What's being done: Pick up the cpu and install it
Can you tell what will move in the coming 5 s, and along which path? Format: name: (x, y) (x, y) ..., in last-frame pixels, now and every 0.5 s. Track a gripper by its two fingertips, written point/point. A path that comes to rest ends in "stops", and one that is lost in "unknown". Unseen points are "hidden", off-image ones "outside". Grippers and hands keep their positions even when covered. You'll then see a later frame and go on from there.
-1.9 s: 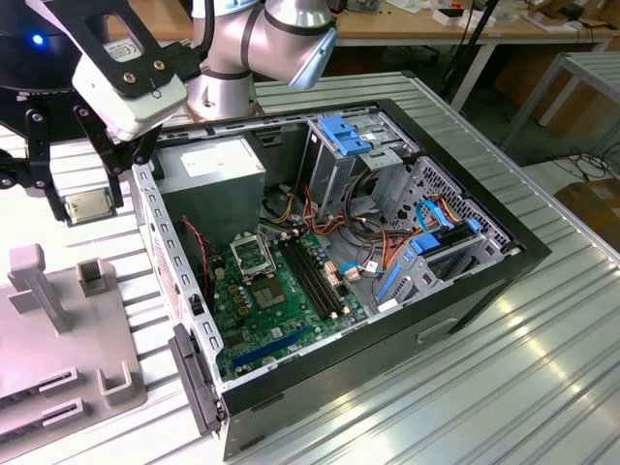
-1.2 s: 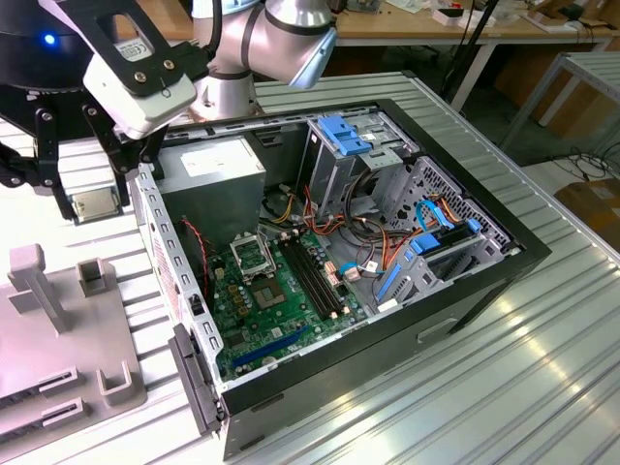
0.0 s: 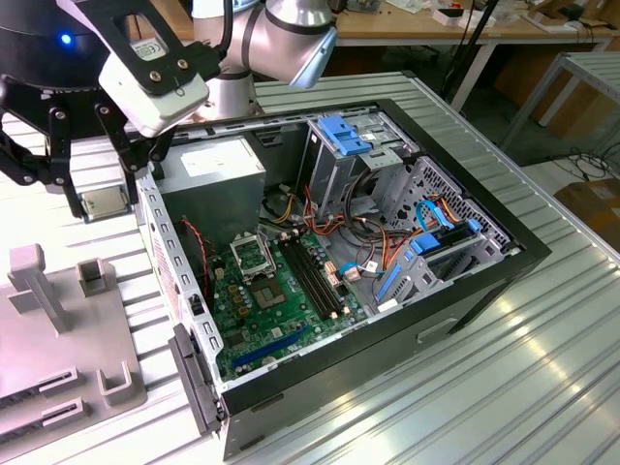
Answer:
square silver CPU chip: (105, 201) (109, 201) (114, 200) (119, 200) (123, 199) (128, 198) (133, 197) (138, 197) (150, 194) (160, 192) (165, 191)
gripper: (128, 198)/(81, 208) (131, 197)/(84, 207) (135, 196)/(88, 206) (140, 195)/(95, 205) (144, 195)/(99, 204) (150, 193)/(105, 203) (154, 193)/(110, 202) (158, 192)/(114, 201) (162, 191)/(119, 201) (179, 188)/(137, 197) (185, 187)/(143, 196)

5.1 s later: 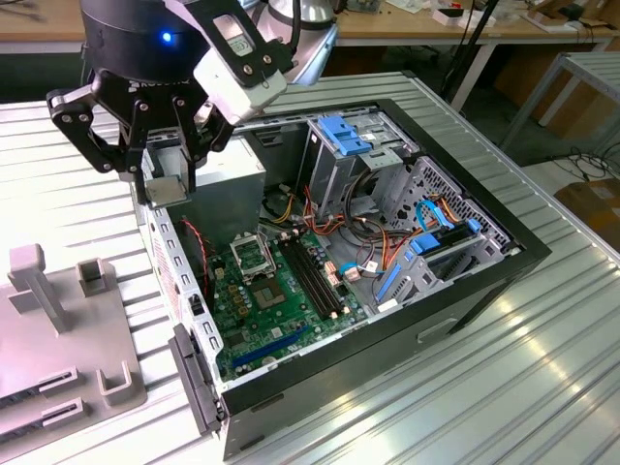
square silver CPU chip: (166, 191) (179, 189) (187, 188) (193, 187) (198, 186) (203, 185) (207, 184) (211, 183) (214, 182) (218, 182) (221, 181)
gripper: (186, 187)/(145, 196) (197, 185)/(157, 194) (205, 183)/(166, 192) (212, 182)/(173, 191) (216, 181)/(178, 190) (220, 181)/(182, 189) (223, 180)/(186, 188) (228, 179)/(191, 188) (234, 178)/(197, 186) stops

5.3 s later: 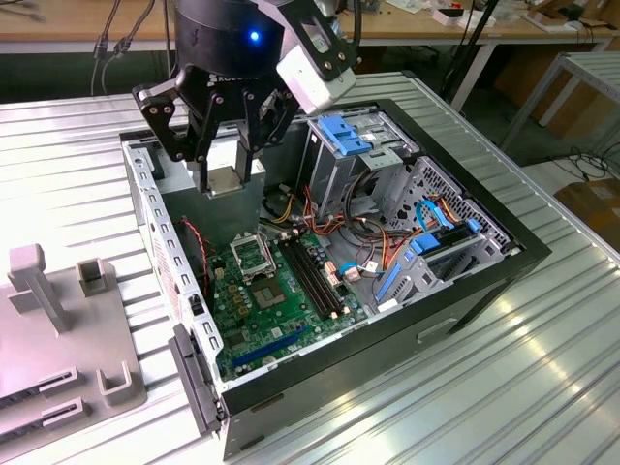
square silver CPU chip: (224, 181) (236, 178) (246, 177) (253, 175) (257, 175) (258, 177) (258, 178) stops
gripper: (239, 177)/(203, 185) (251, 175)/(216, 183) (260, 173)/(226, 181) (267, 172)/(233, 180) (271, 171)/(237, 179) (271, 174)/(238, 181) (271, 175)/(238, 183) stops

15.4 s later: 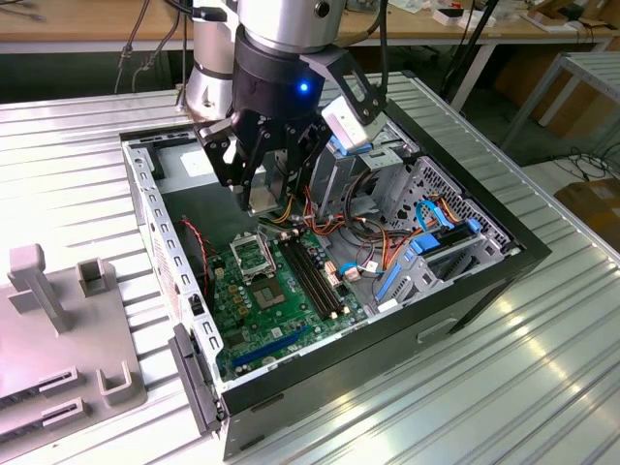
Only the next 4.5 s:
square silver CPU chip: (263, 201) (263, 201) (263, 201) (265, 204) (270, 209) (278, 215) (277, 221) (275, 228) (274, 233) (273, 236)
gripper: (274, 197)/(244, 204) (274, 197)/(244, 205) (274, 197)/(244, 205) (276, 201)/(246, 209) (284, 207)/(255, 215) (289, 212)/(261, 220) (288, 220)/(260, 228) (286, 226)/(259, 233) (285, 231)/(258, 239) (284, 236)/(257, 244)

